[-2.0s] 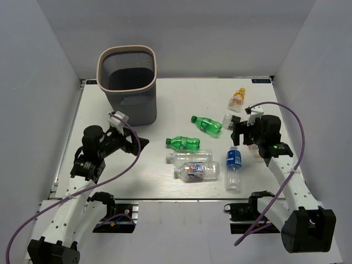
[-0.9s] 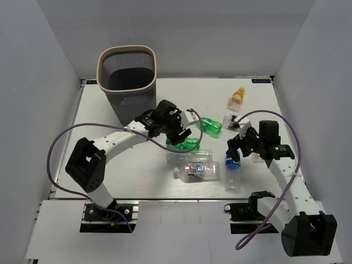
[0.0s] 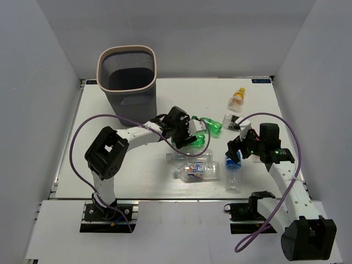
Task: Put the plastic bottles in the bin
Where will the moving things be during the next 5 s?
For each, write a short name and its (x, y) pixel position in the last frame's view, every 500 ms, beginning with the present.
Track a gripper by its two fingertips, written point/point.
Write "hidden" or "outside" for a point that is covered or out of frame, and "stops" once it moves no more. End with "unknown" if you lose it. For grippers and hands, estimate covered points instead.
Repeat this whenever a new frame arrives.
green plastic bottle: (189, 140) (191, 120) (194, 87) (165, 43) hidden (135, 89) stops
green plastic bottle: (207, 125) (207, 125) (207, 125) (207, 125) (206, 123) (203, 116) (195, 95) (163, 53) (136, 57) (134, 98) (134, 98)
clear unlabelled bottle: (190, 157) (190, 158) (189, 158) (189, 158) (189, 158) (189, 157) (189, 158) (189, 159) (190, 158) (192, 158) (198, 153)
robot's left gripper: (184, 134)/(187, 145) (184, 139)/(187, 149) (185, 109)/(193, 119) (152, 53)/(168, 58) (100, 66)/(120, 62) (136, 66)/(155, 74) (171, 135)/(180, 147) (175, 150)/(183, 164) (173, 152)/(182, 166) (173, 156)/(182, 171) (176, 151)/(184, 166)
robot's right gripper: (226, 153)/(238, 142) (224, 154)/(234, 142) (220, 137)/(229, 124) (215, 124)/(223, 112) (210, 124)/(218, 112) (207, 131)/(213, 120) (202, 105)/(206, 96) (165, 68)/(169, 55) (131, 70)/(135, 57) (131, 71)/(136, 59) (204, 88)/(210, 78)

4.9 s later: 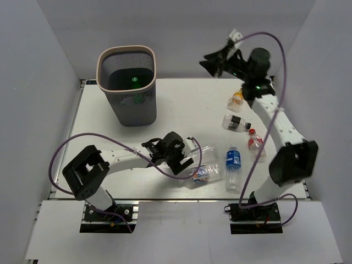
clear unlabelled bottle: (196, 157) (202, 142) (204, 93) (156, 51) hidden hidden hidden (136, 99) stops
clear bottle with blue and orange label: (201, 174) (201, 174) (201, 174) (201, 174) (201, 174) (201, 174) (197, 165) (180, 113) (145, 60) (129, 78) (127, 97)
robot's left gripper: (175, 153)/(184, 168) (185, 148)/(189, 154) (184, 123)/(189, 128) (154, 67)/(163, 69) (110, 75)/(130, 74) (140, 71)/(158, 80) (151, 134)/(164, 141) (148, 148)/(161, 154) (150, 150)/(163, 157) (155, 150)/(168, 156) (179, 140)/(191, 147)
robot's right gripper: (198, 62)/(202, 57) (212, 130)/(216, 119) (222, 138)/(224, 132) (220, 152)/(228, 136) (213, 153)/(217, 136) (210, 173)/(204, 155) (207, 177)/(203, 165) (187, 115)/(189, 104) (149, 72)/(153, 59) (126, 74)/(133, 55) (199, 44)/(199, 44)

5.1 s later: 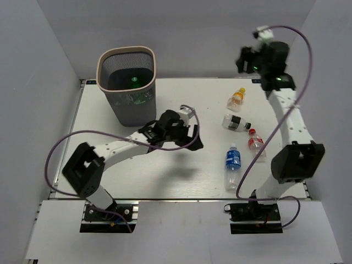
clear bottle with blue label: (233, 168) (232, 168) (224, 165) (214, 145) (176, 77) hidden hidden (131, 92) stops
bottle with red cap and label: (256, 146) (256, 146) (256, 146) (256, 146) (256, 146) (256, 145) (256, 143) (255, 142) (251, 137) (216, 97) (162, 62)
robot's left gripper: (189, 140)/(203, 146) (219, 150)/(235, 155) (223, 159)/(240, 165) (204, 154)/(214, 158) (173, 64)/(185, 64) (123, 48)/(138, 43) (113, 49)/(134, 44) (178, 102)/(193, 110) (185, 130)/(198, 138) (179, 152)/(192, 161) (182, 158)/(194, 167)
robot's right gripper: (234, 61)/(246, 59) (259, 122)/(273, 124) (260, 129)/(273, 132) (255, 134)/(271, 136) (249, 141)/(264, 142) (243, 146)/(256, 145) (243, 145)/(257, 143) (250, 144)/(266, 141) (253, 143)/(259, 142) (228, 102)/(232, 98) (155, 57)/(158, 50)

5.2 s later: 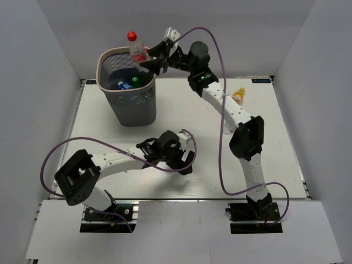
bottle with red cap and label: (139, 53) (117, 82) (118, 86) stops
small bottle with black cap and label: (234, 123) (234, 123) (234, 123) (235, 123) (239, 122) (240, 122) (240, 122) (239, 122) (236, 123) (228, 99) (218, 68)
robot's left gripper: (179, 162)/(192, 171) (189, 146)/(200, 159) (215, 127)/(223, 141) (223, 125)/(231, 139) (225, 123)/(233, 134) (221, 126)/(229, 140) (233, 115)/(243, 128) (236, 115)/(248, 126) (230, 120)/(239, 127) (217, 115)/(226, 122) (166, 57)/(181, 59)
robot's right gripper: (140, 62)/(144, 53) (152, 56)/(158, 46) (253, 83)/(267, 80) (258, 120)/(271, 119) (258, 127)/(272, 127) (257, 131)/(270, 131) (256, 133)/(269, 132) (257, 131)/(269, 131) (257, 131)/(269, 132) (256, 125)/(268, 127) (253, 117)/(256, 117)

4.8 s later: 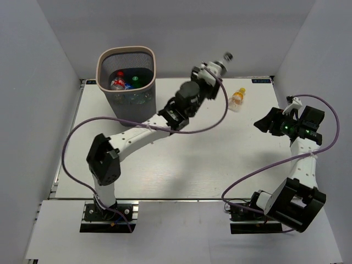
small bottle with black cap and label: (218, 68) hidden (138, 71) (140, 82) stops
small bottle with yellow cap and orange label: (237, 100) (237, 100) (236, 99) (236, 97) hidden (233, 92) (232, 92) (232, 92) (232, 92) (232, 92) (217, 73)
robot's left gripper: (204, 73)/(218, 79) (125, 60)/(140, 58) (130, 66)/(150, 66) (172, 113)/(184, 121) (173, 127)/(185, 134) (171, 135)/(183, 142) (173, 134)/(185, 141) (173, 135)/(185, 141) (174, 137)/(186, 143) (173, 137)/(185, 143) (168, 146)/(180, 152)
robot's right gripper: (255, 123)/(264, 125) (242, 109)/(248, 109) (238, 98)/(252, 99) (229, 98)/(242, 103) (225, 98)/(238, 103) (223, 93)/(236, 91) (230, 86)/(243, 94) (231, 83)/(242, 93) (229, 87)/(240, 97) (228, 91)/(233, 96) (217, 87)/(224, 89)

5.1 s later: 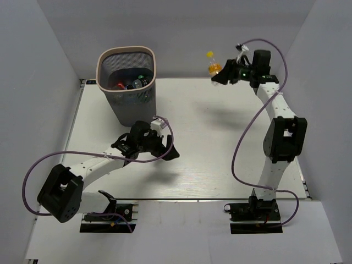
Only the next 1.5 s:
small bottle with yellow cap and orange label: (214, 68) (162, 50) (131, 61) (133, 85)
robot's left gripper: (167, 149)/(179, 155) (164, 154)/(176, 159) (161, 158)/(173, 164) (161, 157)/(172, 163)
robot's right gripper: (212, 79)/(218, 77) (163, 65)/(165, 54) (133, 73)/(139, 57) (150, 59)/(163, 46)

